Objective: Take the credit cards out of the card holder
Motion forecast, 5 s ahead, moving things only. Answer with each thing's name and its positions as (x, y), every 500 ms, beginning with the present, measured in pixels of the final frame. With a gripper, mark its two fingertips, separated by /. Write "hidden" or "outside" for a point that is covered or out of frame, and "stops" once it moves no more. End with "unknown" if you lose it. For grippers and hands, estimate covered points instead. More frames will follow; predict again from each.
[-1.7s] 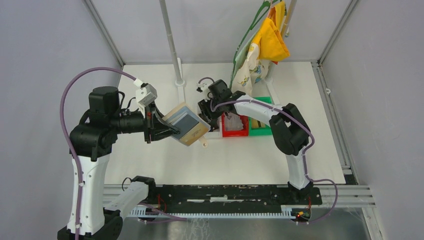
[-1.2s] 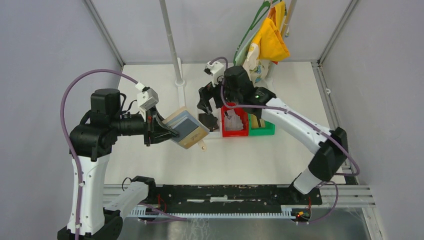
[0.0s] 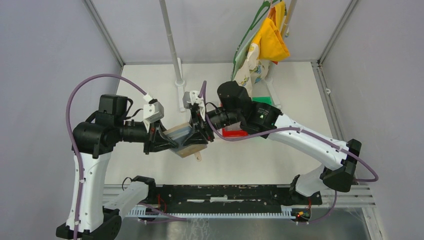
tan card holder with blue sleeves: (185, 140) (183, 137) (189, 136) (186, 139) (179, 143) (177, 144) (183, 139) (187, 134) (189, 130) stops
gold credit card: hidden hidden hidden hidden hidden hidden (173, 140) (174, 138) (175, 134) stops
robot's left gripper: (178, 142)/(179, 145) (180, 132)/(182, 152) (183, 140)/(182, 141) (181, 143)/(181, 143) (177, 146)/(177, 147) (175, 137)/(177, 151) (181, 137)/(181, 150) (182, 143)/(182, 143) (183, 134)/(183, 134) (181, 137)/(181, 137) (180, 139)/(180, 139)
robot's right gripper: (182, 144)/(182, 139) (185, 138)/(185, 137) (188, 136)/(188, 134) (177, 135)/(178, 112) (184, 146)/(184, 128) (183, 140)/(183, 140) (197, 137)/(197, 136) (200, 137)/(200, 132) (213, 118)/(217, 104) (182, 138)/(184, 129) (187, 136)/(188, 128)

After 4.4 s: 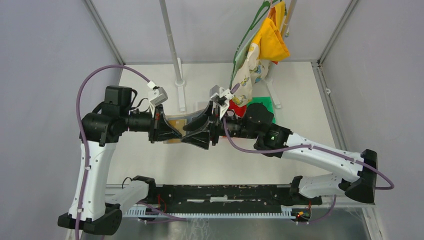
tan card holder with blue sleeves: (188, 128) (189, 131) (188, 130) (188, 131) (188, 131) (188, 130) (184, 128) (180, 138) (180, 147) (181, 141) (180, 137)
gold credit card: (176, 131) (174, 135) (175, 134) (178, 135) (185, 135) (189, 134) (200, 130) (248, 117) (260, 117) stops
robot's left gripper: (182, 135)/(182, 135) (180, 139)/(180, 139) (181, 139)/(181, 139) (181, 138)/(181, 141) (182, 137)/(182, 138) (183, 136)/(183, 137) (181, 131)/(181, 132) (175, 142)/(176, 143) (174, 150)/(174, 150) (176, 138)/(177, 139) (181, 131)/(183, 136)
robot's right gripper: (181, 138)/(183, 127) (188, 136)/(189, 128) (183, 138)/(184, 132) (184, 137)/(184, 137) (192, 137)/(192, 137) (194, 138)/(192, 134) (202, 129)/(202, 129) (252, 118)/(252, 118) (263, 116)/(263, 116) (255, 116)/(255, 116) (255, 116)/(259, 116)

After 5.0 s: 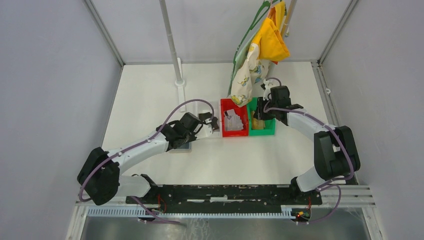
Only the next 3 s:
robot's left gripper: (180, 131)/(182, 136) (185, 152)/(186, 158) (171, 125)/(182, 138) (145, 117)/(160, 120) (149, 120)/(164, 120) (152, 115)/(168, 115) (149, 114)/(166, 113)
robot's right gripper: (254, 116)/(258, 116) (259, 110)/(264, 109) (265, 110)/(284, 111) (297, 129)/(316, 138) (303, 124)/(321, 133) (292, 115)/(312, 119) (290, 116)/(311, 119)

